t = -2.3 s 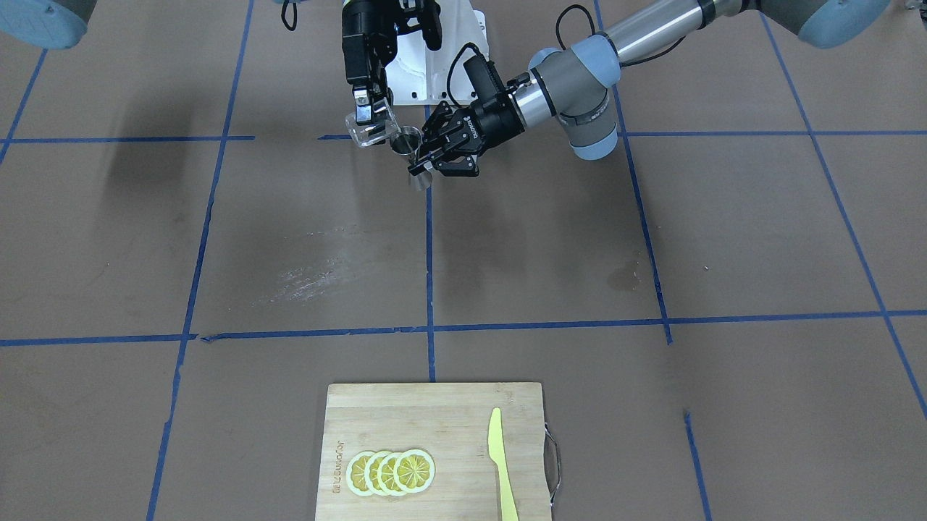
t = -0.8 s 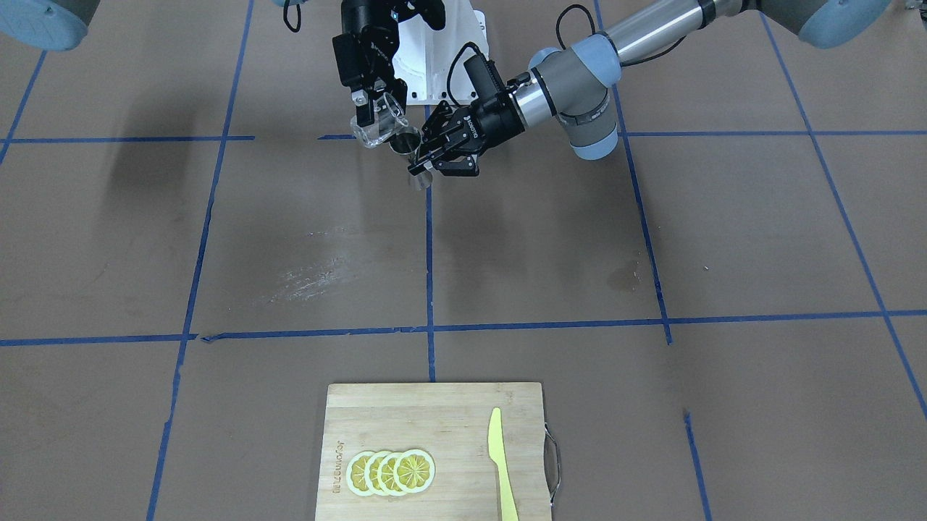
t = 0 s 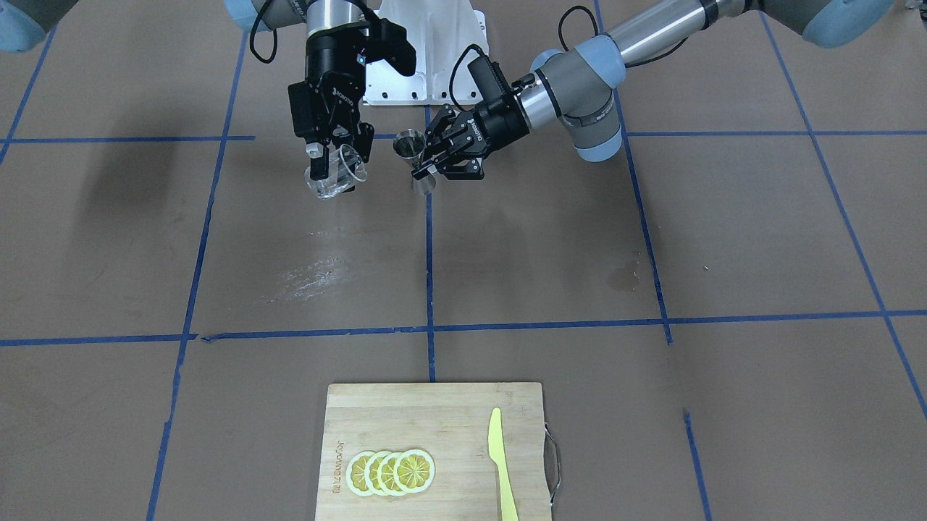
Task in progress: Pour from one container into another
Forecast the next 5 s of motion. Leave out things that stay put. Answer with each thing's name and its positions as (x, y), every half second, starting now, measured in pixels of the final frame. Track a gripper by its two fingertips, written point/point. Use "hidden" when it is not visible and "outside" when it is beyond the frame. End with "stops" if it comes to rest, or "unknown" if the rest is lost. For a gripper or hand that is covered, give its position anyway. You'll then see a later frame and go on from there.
clear glass measuring cup: (336, 172) (322, 183) stops
steel double-cone jigger: (416, 161) (434, 177) (479, 185) (530, 187) (595, 172) (657, 168) (718, 175) (747, 182) (746, 190) (746, 195) (739, 193)
robot's left gripper: (415, 175)/(411, 165) (432, 194)/(427, 184) (471, 205)/(464, 194) (528, 202)/(520, 192) (588, 190)/(579, 181) (655, 169)/(646, 160) (717, 186)/(706, 179) (759, 201)/(746, 195) (744, 204)/(732, 199) (744, 210)/(732, 206) (736, 207)/(724, 204)
robot's right gripper: (344, 188)/(320, 176) (331, 199)/(305, 188) stops

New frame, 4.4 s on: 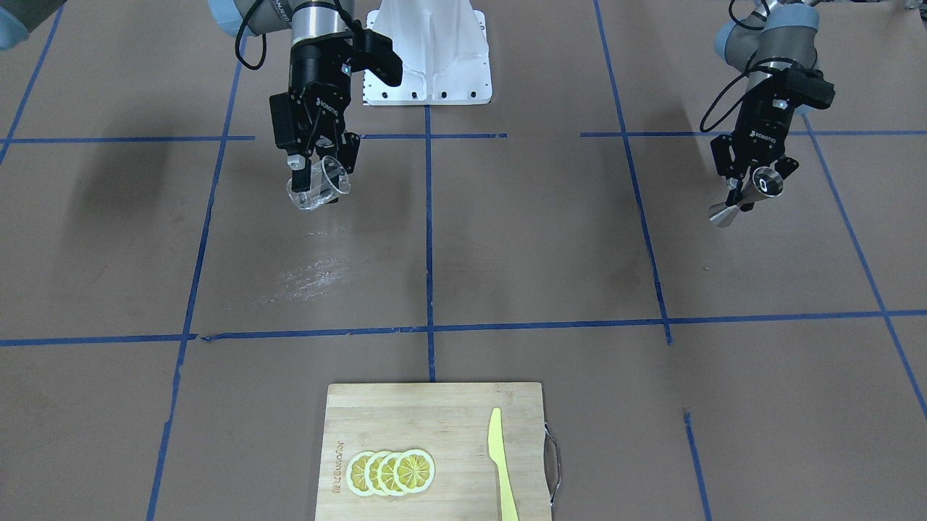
steel double-cone jigger: (747, 195) (741, 194) (732, 195) (719, 201) (707, 201) (695, 201) (688, 202) (686, 204) stops
robot's left gripper: (745, 210)/(733, 206) (738, 208)/(727, 205) (731, 209)/(719, 207) (717, 216)/(705, 213) (699, 217)/(687, 214) (692, 216)/(681, 213) (685, 216)/(674, 213) stops

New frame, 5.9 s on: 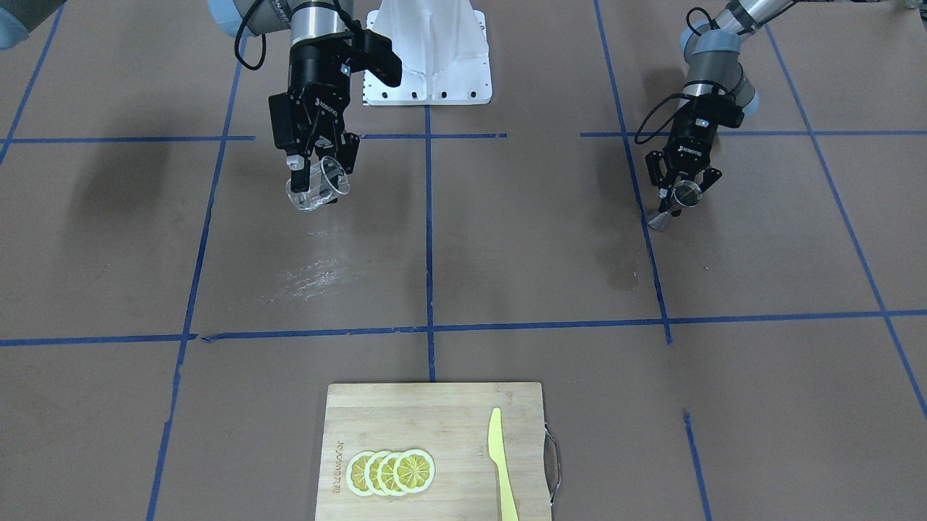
robot's left gripper: (674, 216)/(664, 213) (674, 216)/(663, 212) (674, 216)/(663, 212) (672, 215)/(662, 212) (670, 213)/(659, 210) (671, 213)/(657, 209) (679, 213)/(652, 204) (697, 206)/(650, 192) (698, 200)/(650, 185) (709, 183)/(659, 166) (737, 182)/(683, 162)

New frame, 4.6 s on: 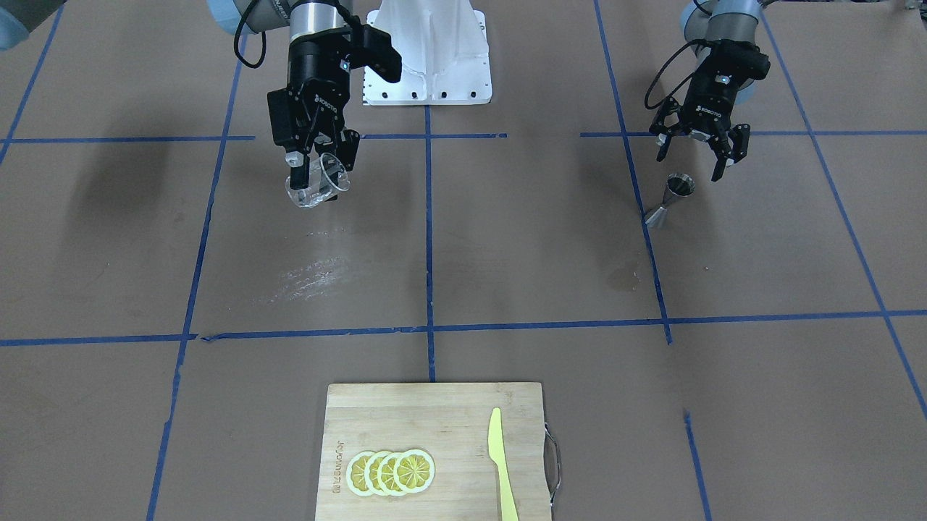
robot's left gripper: (715, 179)/(663, 161) (754, 188)/(698, 166) (825, 216)/(763, 192) (898, 242)/(830, 220) (918, 248)/(851, 227) outside/(919, 230) outside outside outside outside outside

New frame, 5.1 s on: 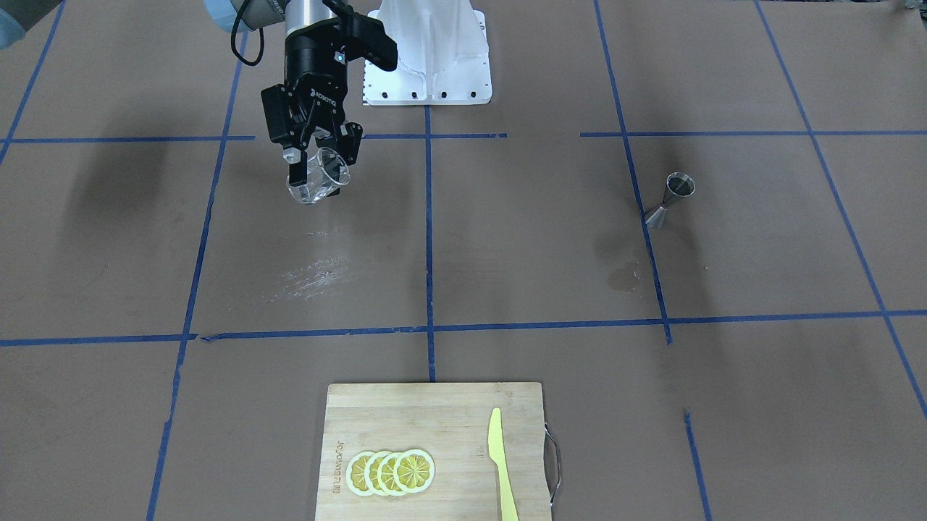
clear glass measuring cup: (319, 175) (289, 177) (258, 178) (217, 189) (193, 209) (171, 230) (174, 228) (178, 227) stops
robot's right gripper: (329, 191)/(298, 181) (312, 194)/(278, 185) (272, 193)/(233, 187) (233, 203)/(194, 202) (207, 229)/(172, 229) (184, 246)/(152, 244) (189, 242)/(159, 240) (192, 242)/(162, 240) (198, 240)/(169, 239) stops

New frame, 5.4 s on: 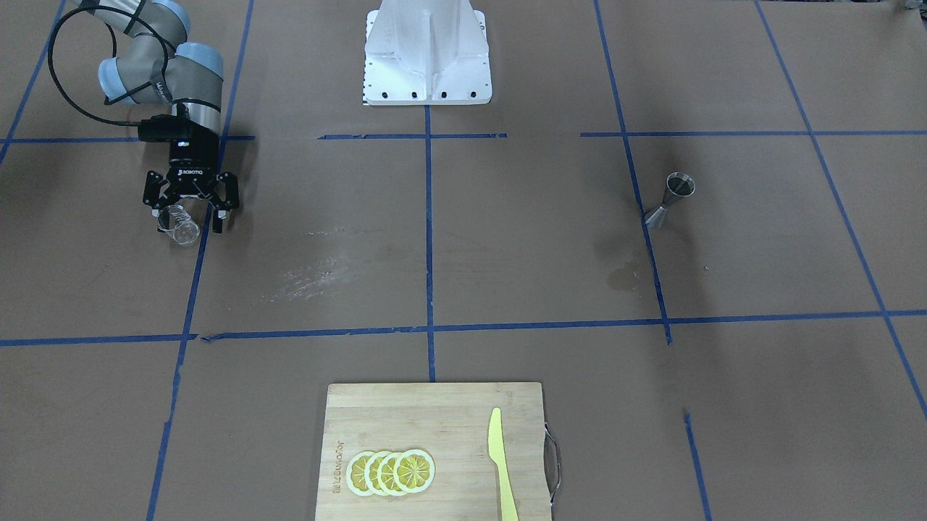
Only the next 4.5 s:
robot's right gripper: (215, 235)/(165, 234) (219, 235)/(169, 234) (214, 235)/(163, 234) (209, 235)/(158, 234) (206, 226)/(151, 225) (201, 212)/(142, 213) (139, 253)/(71, 253) (19, 261)/outside outside outside

